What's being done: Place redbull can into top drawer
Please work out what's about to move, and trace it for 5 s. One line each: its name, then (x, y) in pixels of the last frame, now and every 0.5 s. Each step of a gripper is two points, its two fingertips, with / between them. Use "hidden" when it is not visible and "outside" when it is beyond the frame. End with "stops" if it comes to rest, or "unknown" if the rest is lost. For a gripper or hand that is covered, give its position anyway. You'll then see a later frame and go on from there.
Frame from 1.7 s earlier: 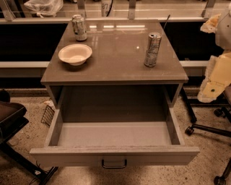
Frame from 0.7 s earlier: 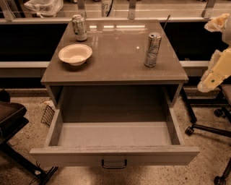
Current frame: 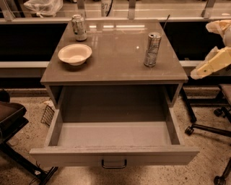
slim silver Red Bull can: (153, 50) (153, 50) (153, 50) (153, 50) (153, 50) (153, 50) (153, 50) (152, 50) (150, 50) (148, 48) (146, 41)
robot gripper: (193, 75)/(208, 26) (186, 74)/(205, 30) (178, 74)/(203, 33) (164, 61)/(191, 29) (154, 51)/(182, 28) (146, 46)/(173, 31) (140, 47)/(163, 34) (138, 46)/(156, 34) (139, 43)/(152, 36) (140, 39)/(149, 34) (137, 34)/(148, 27)

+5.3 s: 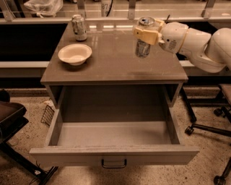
slim silver Red Bull can: (144, 37) (134, 57) (125, 70) (116, 80) (106, 92) (98, 102) (93, 109) (94, 113) (96, 116) stops
robot gripper: (135, 31)/(146, 22) (122, 52)/(133, 40) (113, 66)/(124, 53) (105, 77)/(116, 65) (96, 89)/(106, 77) (87, 101)/(97, 88) (82, 109)/(92, 96) (84, 114)/(92, 101) (86, 116)/(93, 104) stops

